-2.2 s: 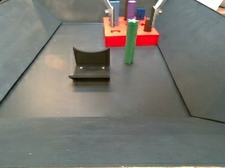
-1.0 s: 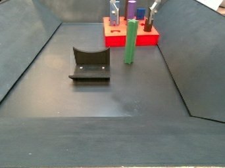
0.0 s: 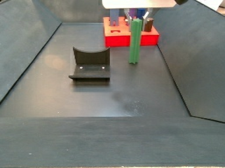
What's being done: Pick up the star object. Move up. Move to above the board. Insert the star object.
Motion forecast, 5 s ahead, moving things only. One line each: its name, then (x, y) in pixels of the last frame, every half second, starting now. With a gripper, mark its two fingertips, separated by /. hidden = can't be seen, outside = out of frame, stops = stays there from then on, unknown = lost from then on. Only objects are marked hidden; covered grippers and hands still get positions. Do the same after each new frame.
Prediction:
green star peg: (135, 41) (135, 39) (136, 37) (136, 26) (136, 13) (135, 3) hidden hidden hidden hidden hidden
gripper: (130, 30)/(141, 30) (130, 30)/(142, 30) (131, 29)/(142, 29) (133, 11)/(145, 11) outside outside outside outside outside outside outside

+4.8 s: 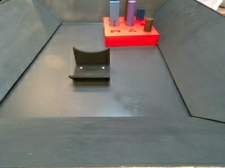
green star peg: hidden hidden hidden (149, 2) (146, 3) (143, 5) (144, 7) (145, 9) stops

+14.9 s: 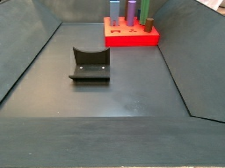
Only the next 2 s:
gripper: outside outside outside (147, 1)/(154, 3) (145, 7)/(152, 8)

